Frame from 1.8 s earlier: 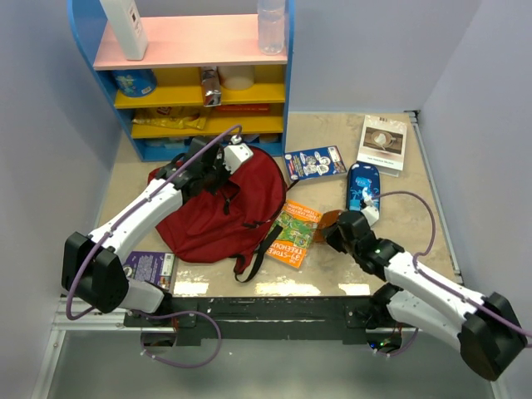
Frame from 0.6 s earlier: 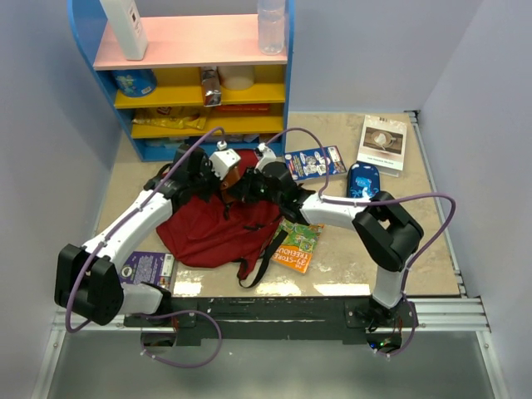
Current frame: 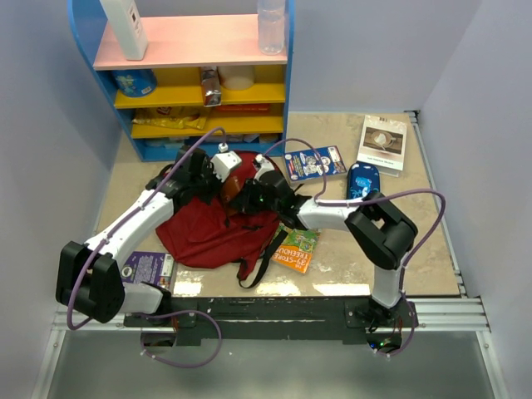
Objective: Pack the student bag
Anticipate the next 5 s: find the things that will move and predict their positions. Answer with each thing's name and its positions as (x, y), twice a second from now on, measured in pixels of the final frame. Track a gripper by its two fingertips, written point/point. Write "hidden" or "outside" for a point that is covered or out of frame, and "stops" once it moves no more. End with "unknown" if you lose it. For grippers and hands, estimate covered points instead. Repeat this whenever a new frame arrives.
brown leather wallet: (231, 192) (228, 197) (225, 202) (224, 204) stops
orange and green book: (298, 237) (298, 237) (298, 237) (298, 237) (298, 237) (298, 237) (298, 237) (300, 242) (304, 249) stops
robot's right gripper: (230, 205)/(231, 205) (213, 209)/(215, 209) (240, 194)/(248, 193) (244, 211)/(244, 211) (223, 208)/(223, 208) (220, 214)/(220, 214) (257, 211)/(257, 211) (262, 224)/(262, 224) (237, 208)/(237, 208) (226, 207)/(226, 207) (231, 206)/(231, 206)

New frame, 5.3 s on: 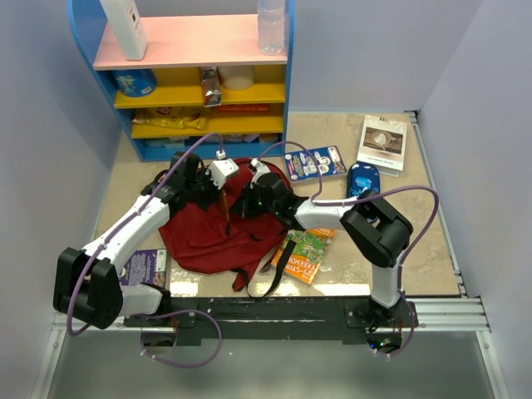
robot's right gripper: (231, 209)/(231, 209) (225, 211)/(225, 211) (217, 215)/(217, 215) (240, 212)/(243, 211) (256, 242)/(256, 242) (239, 227)/(250, 214) (230, 234)/(231, 223) (223, 236)/(223, 225) (225, 237)/(225, 232) stops

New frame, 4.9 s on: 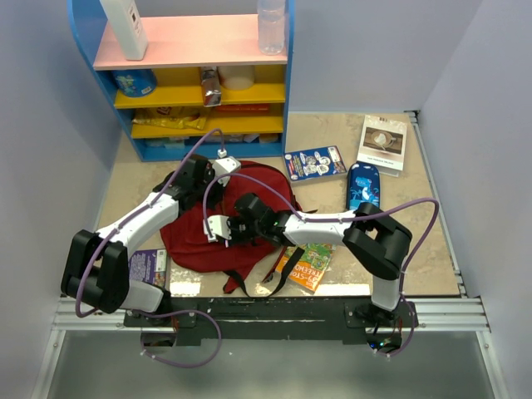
robot's left gripper: (220, 197)/(221, 198) (220, 197)/(221, 198) (220, 197)/(221, 198) (220, 197)/(221, 198) (220, 198)/(221, 199) (220, 199)/(221, 199) (220, 199)/(221, 199) (220, 199)/(221, 200) (221, 199)/(221, 200) (208, 195)/(224, 212) (202, 208)/(211, 222)

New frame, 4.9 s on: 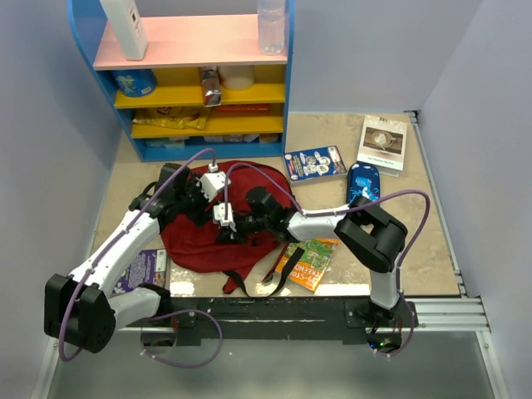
robot's left gripper: (203, 201)/(214, 218) (205, 225)/(209, 235) (206, 210)/(210, 224) (217, 207)/(219, 230) (224, 224)/(223, 237) (224, 220)/(224, 230) (221, 222)/(220, 235) (221, 230)/(221, 230) (220, 227)/(220, 227) (216, 219)/(216, 219) (225, 215)/(225, 215)
robot's right gripper: (217, 239)/(217, 237) (234, 217)/(234, 217) (241, 219)/(244, 214) (241, 214)/(245, 208) (242, 217)/(246, 211) (245, 221)/(248, 216) (245, 222)/(249, 217) (245, 223)/(248, 218) (233, 237)/(235, 232) (227, 232)/(229, 230) (238, 248)/(243, 242)

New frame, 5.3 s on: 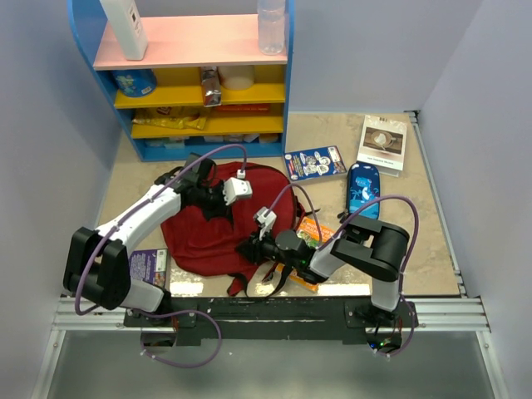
robot's left gripper: (226, 214)/(226, 214) (224, 200)/(224, 200) (221, 184)/(221, 184) (222, 181)/(222, 181) (219, 179)/(219, 179) (221, 182)/(221, 182) (220, 187)/(220, 187) (221, 182)/(221, 182) (214, 174)/(214, 174) (205, 152)/(223, 170) (203, 194)/(218, 216)
robot's right gripper: (235, 249)/(237, 246) (231, 253)/(232, 252) (230, 252)/(231, 252) (231, 251)/(231, 251) (231, 256)/(231, 255) (226, 248)/(233, 242) (227, 233)/(227, 233) (229, 241)/(229, 241) (231, 247)/(231, 247) (227, 250)/(236, 243) (262, 166)/(288, 162)

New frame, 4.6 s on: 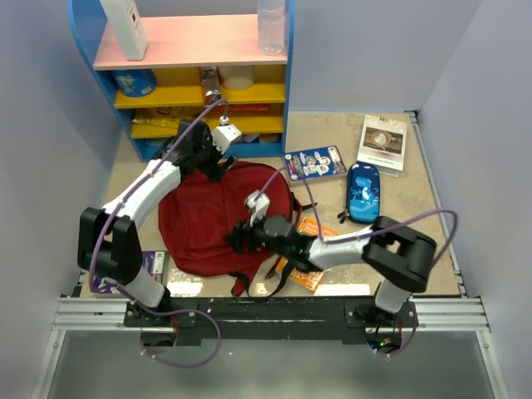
robot's left gripper: (205, 152)/(223, 172) (202, 205)/(216, 225) (213, 228)/(214, 230) (217, 196)/(217, 196) (217, 193)/(221, 199) (221, 206)/(234, 220) (232, 210)/(232, 210) (230, 209)/(230, 209) (231, 224)/(233, 229) (234, 232)/(234, 247) (236, 236)/(236, 238)
robot's right gripper: (224, 236)/(238, 225) (263, 177)/(289, 172) (282, 201)/(287, 200) (273, 209)/(299, 201) (249, 243)/(268, 231) (242, 249)/(255, 242) (251, 258)/(259, 253) (251, 254)/(253, 253) (249, 249)/(251, 247) (242, 238)/(244, 237) (242, 234)/(244, 232)

